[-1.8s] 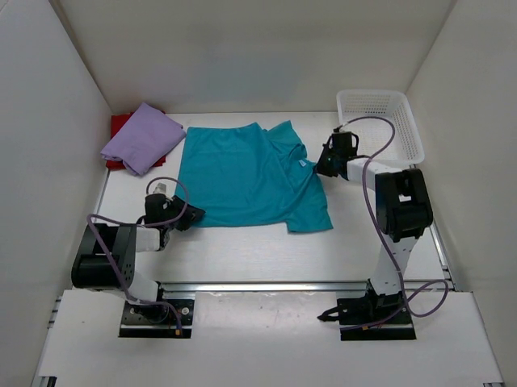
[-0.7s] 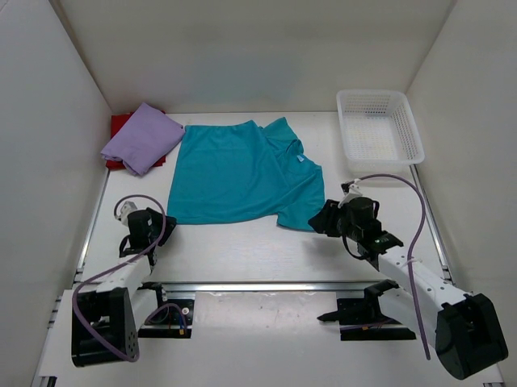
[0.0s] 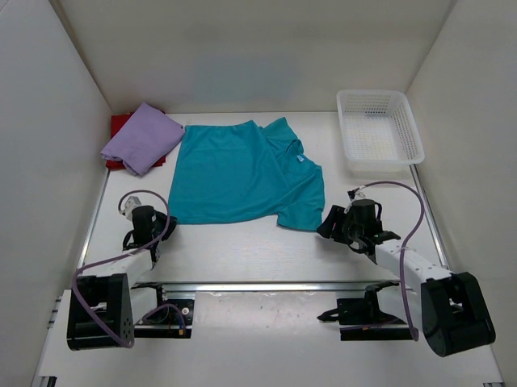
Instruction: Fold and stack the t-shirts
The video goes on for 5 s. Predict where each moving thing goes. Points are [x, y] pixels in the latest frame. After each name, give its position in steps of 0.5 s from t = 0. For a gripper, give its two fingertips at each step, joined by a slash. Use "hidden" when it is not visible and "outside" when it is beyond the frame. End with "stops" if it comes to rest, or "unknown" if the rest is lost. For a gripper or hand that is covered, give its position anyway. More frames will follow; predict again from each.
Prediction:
teal t-shirt: [245, 175] [246, 175] [249, 175] [254, 155] [268, 166] [272, 175] [267, 128] [263, 123] [257, 179] stops
robot's left gripper: [175, 219]/[175, 218] [189, 210]/[189, 210] [193, 205]/[194, 204] [171, 116]/[171, 116] [131, 78]/[132, 77] [181, 128]/[182, 128] [154, 67]/[154, 66] [167, 150]/[168, 149] [179, 222]/[180, 221] [176, 225]/[177, 224] [180, 207]/[180, 206]
robot's right gripper: [318, 230]/[328, 233] [316, 226]/[323, 227] [322, 226]/[322, 226] [350, 133]/[350, 133] [376, 33]/[376, 33] [336, 76]/[336, 76] [355, 25]/[355, 25] [329, 139]/[329, 139] [329, 231]/[329, 231] [327, 243]/[327, 243] [333, 198]/[333, 198]

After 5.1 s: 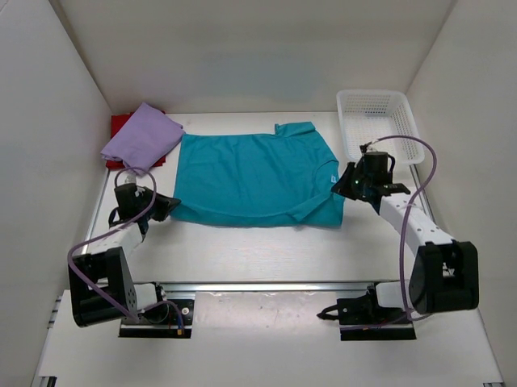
teal t-shirt: [258, 178] [256, 172] [255, 170] [255, 170] [255, 170] [255, 170] [255, 176] [257, 184] [261, 191] [264, 197] [264, 197]
robot's left gripper: [178, 201]/[178, 200] [175, 192]/[176, 191] [171, 197]/[175, 188] [166, 206]/[171, 198] [172, 216]/[175, 210] [175, 211]/[176, 211] [168, 210]/[168, 210] [165, 232]/[165, 232] [161, 230]/[170, 219] [210, 222]/[214, 220] [206, 222]/[209, 221]
robot's right gripper: [333, 188]/[333, 188] [327, 165]/[327, 165] [323, 160]/[324, 160] [323, 158]/[323, 158] [335, 205]/[340, 208] [338, 201]/[339, 201] [338, 208]/[338, 208] [347, 229]/[347, 229] [344, 229]/[344, 229] [305, 212]/[305, 212] [290, 204]/[290, 204]

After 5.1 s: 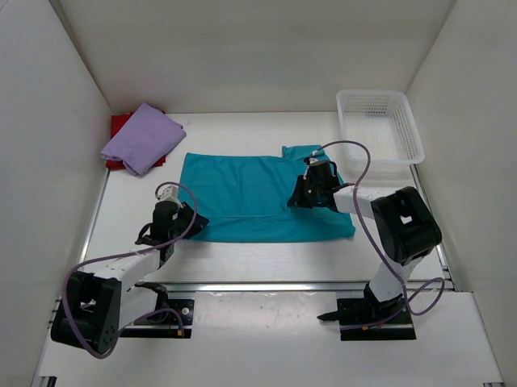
teal t-shirt: [264, 197] [264, 197] [261, 200] [257, 208] stops
robot's left gripper: [205, 222]/[208, 220] [233, 224]/[237, 224] [224, 232]/[227, 231] [211, 228]/[216, 226] [219, 230]/[223, 228] [219, 229]/[224, 227] [219, 228]/[224, 226] [218, 230]/[223, 228] [218, 228]/[223, 226] [218, 228]/[223, 226] [216, 224]/[221, 222]
robot's right gripper: [289, 203]/[289, 203] [293, 194]/[293, 194] [290, 233]/[290, 233] [295, 191]/[295, 191] [309, 150]/[313, 150] [306, 158]/[309, 158] [308, 154]/[309, 154] [314, 156]/[320, 157] [304, 151]/[312, 152] [305, 156]/[305, 156] [303, 146]/[310, 147]

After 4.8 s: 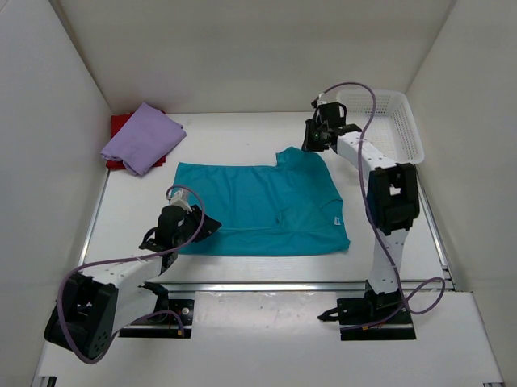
robot's right gripper: [303, 147]/[304, 147] [311, 160]/[316, 160] [303, 178]/[308, 179] [302, 167]/[306, 169] [303, 168]/[306, 170] [300, 171]/[300, 172] [285, 188]/[294, 187] [302, 175]/[303, 175] [294, 178]/[298, 180] [290, 175]/[293, 177] [292, 176]/[293, 176]

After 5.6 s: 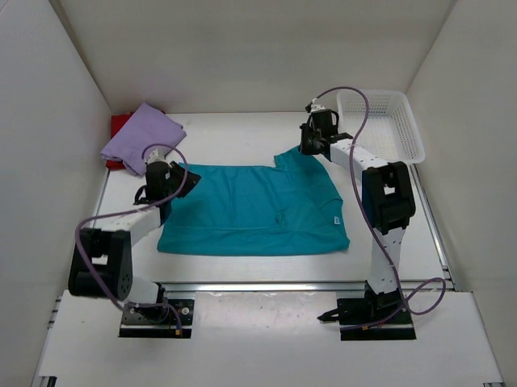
teal t-shirt: [256, 208] [256, 208] [256, 209] [256, 209] [256, 209] [255, 211] [256, 217] [256, 222] stops
robot's left gripper: [195, 179]/[199, 175] [177, 158]/[183, 153] [173, 167]/[181, 161] [177, 165]/[181, 163] [182, 164]/[182, 164] [173, 170]/[173, 170] [169, 178]/[169, 178] [167, 214]/[170, 209] [188, 190]/[193, 186] [206, 209]/[210, 205] [199, 206]/[202, 203]
robot's right gripper: [299, 149]/[299, 149] [299, 154]/[299, 154] [298, 156]/[298, 156] [298, 156]/[298, 156] [303, 160]/[303, 160] [315, 185]/[315, 185] [330, 207]/[330, 207] [328, 238]/[329, 238] [317, 216]/[317, 216] [292, 226]/[292, 226] [291, 230]/[291, 230]

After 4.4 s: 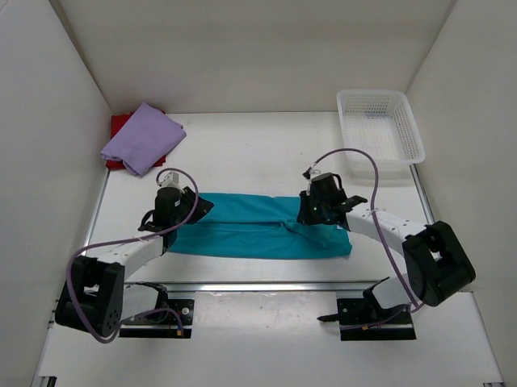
robot's left gripper: [208, 206]/[213, 203] [204, 210]/[207, 207] [175, 215]/[180, 208] [170, 220]/[174, 214] [173, 222]/[176, 217] [171, 222]/[177, 214] [175, 222]/[178, 218] [173, 211]/[173, 211] [170, 209]/[171, 208] [177, 200]/[181, 196] [198, 209]/[201, 206]
robot's right gripper: [297, 220]/[297, 220] [289, 239]/[289, 239] [296, 236]/[296, 236] [293, 237]/[293, 237] [293, 237]/[293, 237] [292, 237]/[292, 237] [292, 237]/[292, 237] [294, 240]/[294, 240] [297, 241]/[297, 241] [311, 229]/[311, 229] [314, 248]/[316, 248]

